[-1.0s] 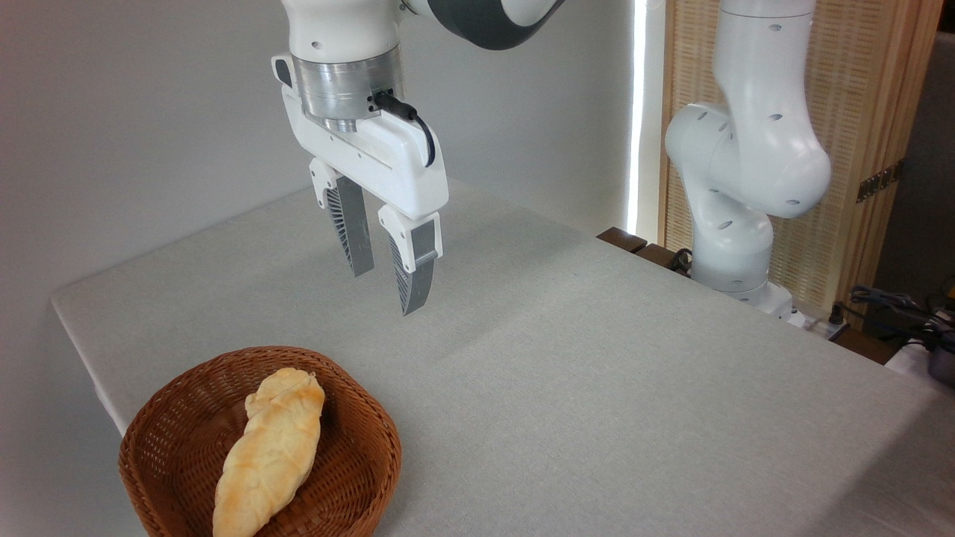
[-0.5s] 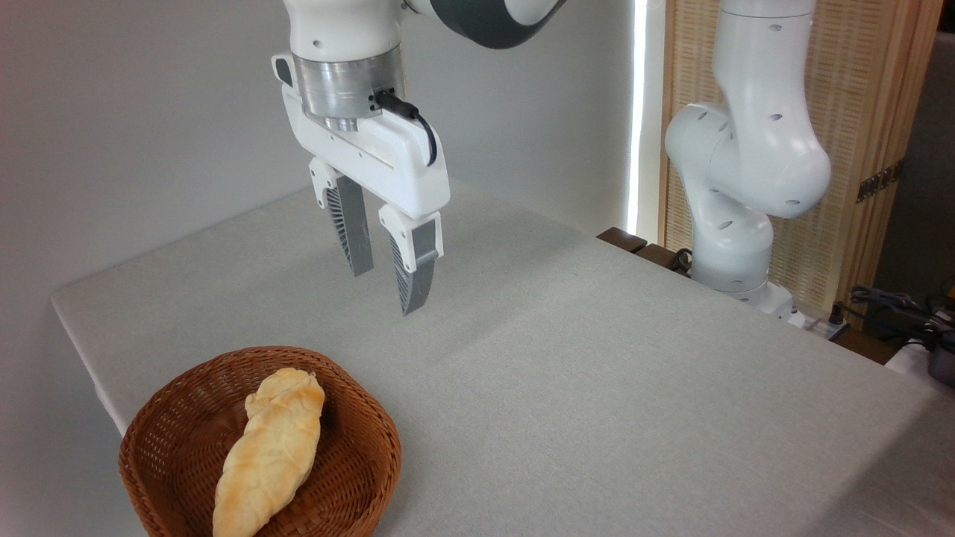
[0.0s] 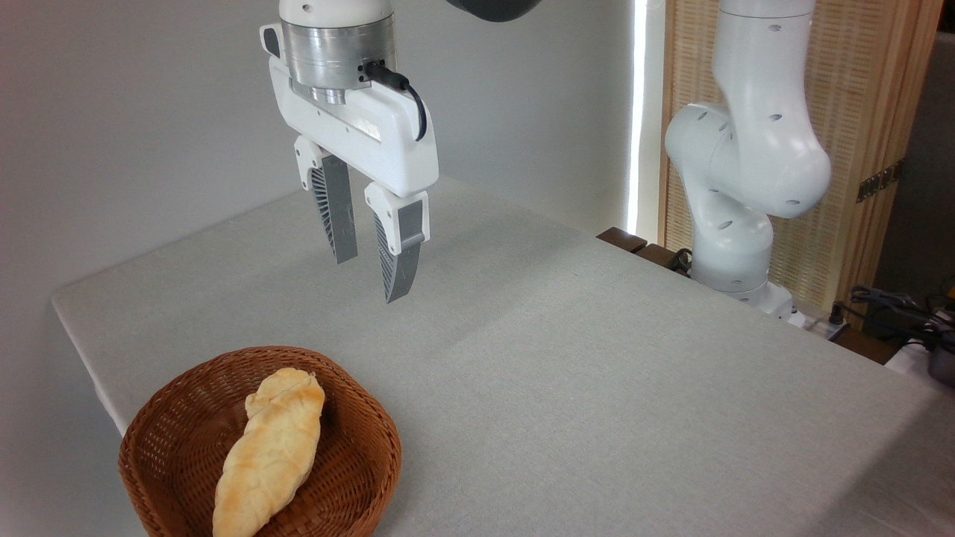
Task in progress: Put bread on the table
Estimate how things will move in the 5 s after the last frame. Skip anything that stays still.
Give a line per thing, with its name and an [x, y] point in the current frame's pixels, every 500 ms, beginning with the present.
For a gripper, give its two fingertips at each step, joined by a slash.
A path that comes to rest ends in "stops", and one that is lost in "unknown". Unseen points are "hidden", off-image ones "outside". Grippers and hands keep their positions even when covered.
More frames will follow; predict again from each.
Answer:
robot gripper: [345, 261]/[394, 301] [345, 261]/[394, 301] [360, 260]/[409, 298] [373, 269]/[421, 307] [361, 292]/[415, 327] [314, 337]/[381, 365] [258, 383]/[338, 410] [242, 434]/[327, 459] [230, 456]/[315, 482] [212, 450]/[295, 480] [223, 461]/[302, 488]

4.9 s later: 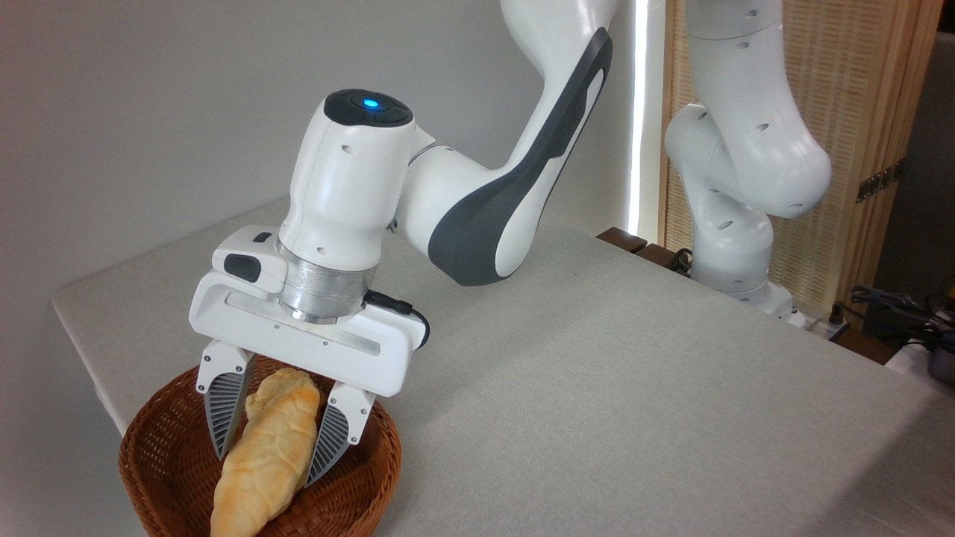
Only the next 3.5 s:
long golden bread loaf: [264, 465] [267, 462] [262, 437] [258, 411] [369, 344] [428, 330] [460, 351] [464, 352]
robot gripper: [222, 461]/[303, 488] [225, 462]/[300, 488] [227, 429]/[293, 453] [229, 396]/[286, 419] [347, 326]/[391, 350] [409, 313]/[446, 339] [401, 321]/[446, 351] [339, 307]/[386, 342]

